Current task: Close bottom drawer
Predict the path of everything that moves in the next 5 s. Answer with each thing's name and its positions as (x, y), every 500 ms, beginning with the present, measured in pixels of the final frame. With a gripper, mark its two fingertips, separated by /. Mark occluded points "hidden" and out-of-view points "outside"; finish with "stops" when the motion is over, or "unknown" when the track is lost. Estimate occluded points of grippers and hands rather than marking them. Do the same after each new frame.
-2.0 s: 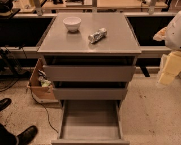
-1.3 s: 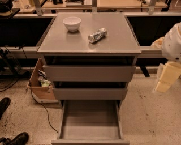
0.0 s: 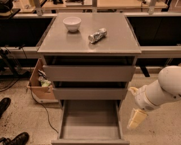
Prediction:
robot gripper with yellow fingers: (129, 89)/(129, 128) (123, 96)/(122, 133) (115, 101)/(114, 135) (107, 104)/(108, 135) (104, 107)/(105, 136) (103, 111)/(104, 139) (104, 117)/(104, 144) (104, 120)/(104, 144) (103, 121)/(103, 144) (102, 125)/(103, 144) (101, 130)/(101, 141)

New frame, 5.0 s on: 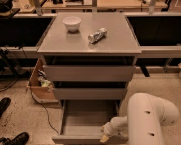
grey cabinet drawer: (90, 119) (90, 115) (90, 113) (90, 112) (90, 111) (90, 111) (90, 110) (90, 109) (90, 108) stops
robot gripper with yellow fingers: (101, 130)/(101, 141) (97, 126)/(98, 136) (94, 118)/(95, 132) (92, 108)/(92, 129) (91, 105)/(92, 129) (91, 111)/(91, 128) (90, 117)/(90, 127) (90, 117)/(91, 124) (91, 116)/(91, 121) (92, 113)/(92, 121) (96, 115)/(96, 123)

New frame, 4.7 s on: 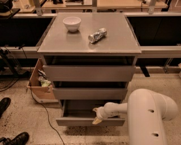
grey cabinet drawer: (90, 107) (90, 107) (90, 107) (90, 107) (90, 106) (90, 105) (90, 104) (90, 102) (90, 101) (90, 99) (90, 98)
robot gripper with yellow fingers: (93, 110)/(93, 123) (98, 117)/(98, 123) (101, 122)/(101, 125) (103, 125)/(103, 127) (103, 124)/(103, 126) (103, 122)/(103, 124) (100, 120)/(100, 121) (97, 118)/(97, 119) (93, 116)/(93, 117) (88, 113)/(88, 115) (84, 111)/(84, 112)

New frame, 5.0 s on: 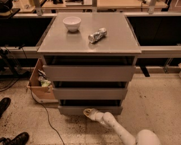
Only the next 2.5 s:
robot gripper with yellow fingers: (84, 111)/(84, 112) (80, 109)/(80, 110) (80, 109)/(80, 110) (84, 110)/(84, 112) (97, 117)/(97, 119) (107, 122)/(107, 124)

